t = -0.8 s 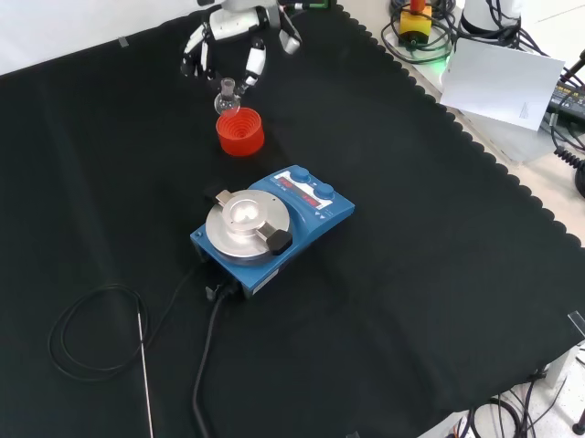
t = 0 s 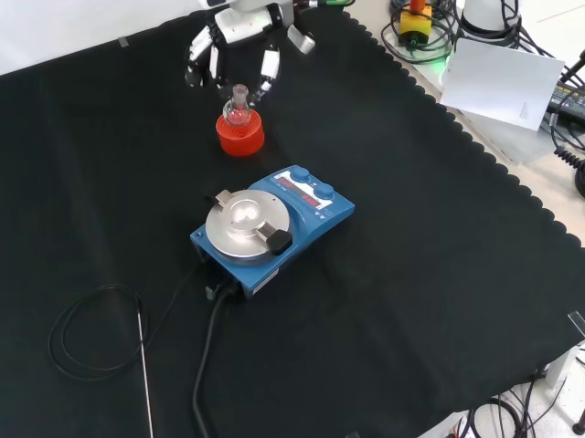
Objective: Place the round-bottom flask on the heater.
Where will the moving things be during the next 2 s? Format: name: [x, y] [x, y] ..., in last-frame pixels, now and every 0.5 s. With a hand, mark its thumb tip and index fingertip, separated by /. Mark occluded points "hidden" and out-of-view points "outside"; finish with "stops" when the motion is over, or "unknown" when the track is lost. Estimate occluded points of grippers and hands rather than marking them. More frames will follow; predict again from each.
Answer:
clear glass round-bottom flask: [238, 108] [237, 131] [236, 169] [246, 193] [247, 199]
white and black robot hand: [251, 101]/[228, 95] [253, 123]/[227, 117] [252, 161]/[225, 154] [262, 182]/[233, 183] [264, 188]/[234, 187]

